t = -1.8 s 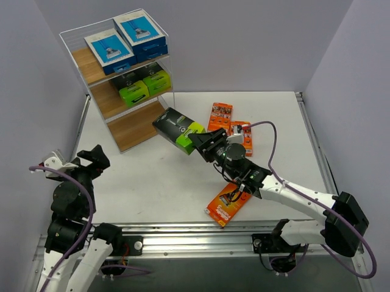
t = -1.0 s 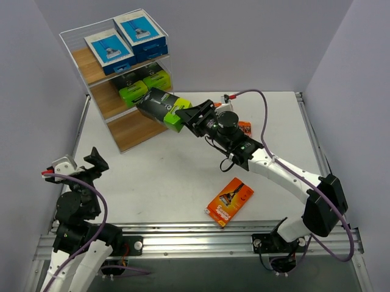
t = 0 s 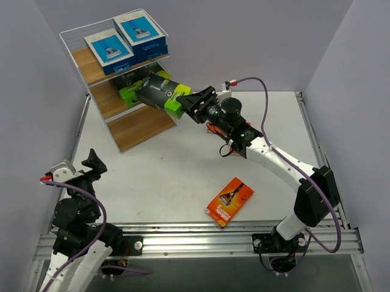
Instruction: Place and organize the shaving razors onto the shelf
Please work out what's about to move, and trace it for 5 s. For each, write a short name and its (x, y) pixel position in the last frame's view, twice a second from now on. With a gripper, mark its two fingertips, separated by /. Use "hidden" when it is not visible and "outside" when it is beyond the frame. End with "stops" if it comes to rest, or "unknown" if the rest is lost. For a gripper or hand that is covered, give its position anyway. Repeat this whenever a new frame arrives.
green and black razor box: (163, 96) (163, 89) (162, 85) (160, 81) (157, 78) (154, 75) (153, 73) (152, 71) (153, 72) (155, 74) (155, 74)
robot's right gripper: (178, 98)/(182, 105) (177, 92)/(180, 99) (177, 85)/(179, 92) (175, 82)/(177, 90) (165, 82)/(168, 89) (163, 79)/(166, 86) (160, 75)/(163, 82) (158, 69)/(163, 83) (159, 70)/(165, 85) (162, 73)/(168, 88) (163, 74)/(169, 89)

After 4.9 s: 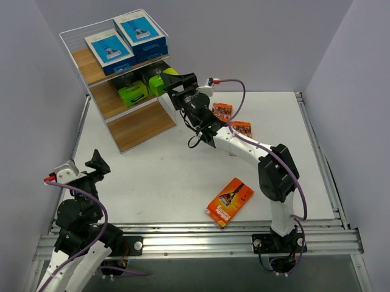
green and black razor box: (155, 74) (155, 74) (155, 74) (155, 74) (153, 72) (151, 70) (150, 69) stops
robot's right gripper: (162, 74)/(168, 89) (165, 78)/(172, 93) (174, 81)/(176, 88) (171, 84)/(172, 88) (167, 83)/(168, 87) (163, 84)/(163, 86) (159, 81)/(160, 83) (159, 80)/(159, 82) (158, 79)/(159, 81) (160, 82)/(162, 89) (179, 86)/(183, 96)

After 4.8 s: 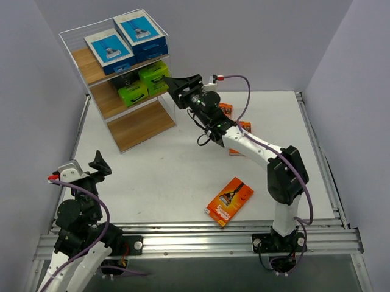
orange razor box with razor picture: (230, 202) (230, 202) (230, 202) (230, 202) (229, 202) (224, 199) (220, 198) stops
robot's left gripper: (73, 159)/(97, 150) (85, 153)/(110, 148) (111, 148)/(135, 150) (113, 148)/(137, 150) stops
robot's right gripper: (166, 79)/(169, 89) (196, 108)/(206, 119) (218, 143)/(235, 152) (235, 170)/(254, 182) (235, 186)/(254, 197) (222, 177)/(240, 187) (181, 168)/(199, 171) (196, 158)/(216, 162) (217, 178)/(230, 183) (231, 191)/(232, 191) (226, 193)/(245, 202)

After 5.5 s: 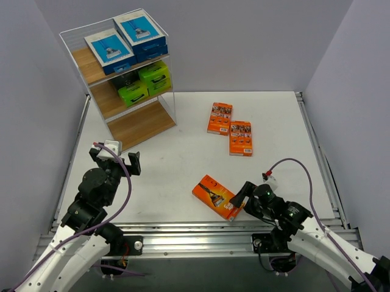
orange razor box with razor picture: (218, 198) (218, 198) (215, 196) (204, 192) (192, 178) (182, 159) (172, 147) (166, 137) (160, 125) (154, 120) (153, 120)
robot's left gripper: (115, 149)/(138, 152) (114, 149)/(138, 152) (115, 149)/(138, 152) (114, 149)/(138, 152) (111, 149)/(135, 152) (111, 149)/(135, 152) (111, 149)/(135, 152) (111, 149)/(135, 152) (110, 150)/(134, 153) (105, 151)/(129, 153) (101, 152)/(126, 152)
robot's right gripper: (231, 202)/(244, 209) (232, 206)/(242, 212) (229, 207)/(233, 210) (221, 202)/(224, 203) (206, 188)/(208, 190) (197, 162)/(199, 164) (188, 152)/(190, 153) (180, 141)/(182, 143) (175, 131)/(176, 132) (165, 129)/(166, 131) (162, 126)/(162, 128)

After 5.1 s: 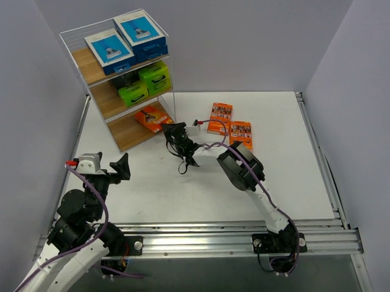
robot's right gripper: (162, 124)/(162, 126) (163, 127)/(163, 128) (165, 128)/(166, 129) (165, 126)/(165, 127) (165, 124)/(165, 125) (165, 124)/(166, 126) (164, 122)/(166, 128) (168, 126)/(170, 133) (178, 125)/(183, 133) (218, 126)/(225, 135) (258, 134)/(263, 140)

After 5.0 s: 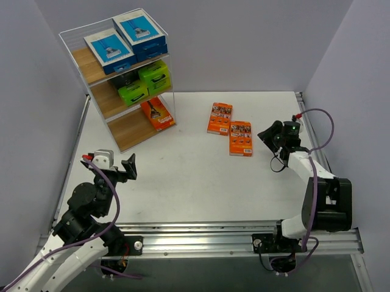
orange razor box with barcode: (241, 139) (241, 139) (235, 138) (221, 145) (214, 148) stops
robot's right gripper: (258, 135)/(264, 141) (251, 146)/(255, 151) (246, 148)/(249, 151) (210, 162)/(213, 163) (226, 141)/(230, 145) (235, 145)/(240, 149) (237, 141)/(240, 146) (237, 141)/(239, 146) (237, 142)/(238, 147) (234, 141)/(235, 145) (232, 141)/(232, 142)

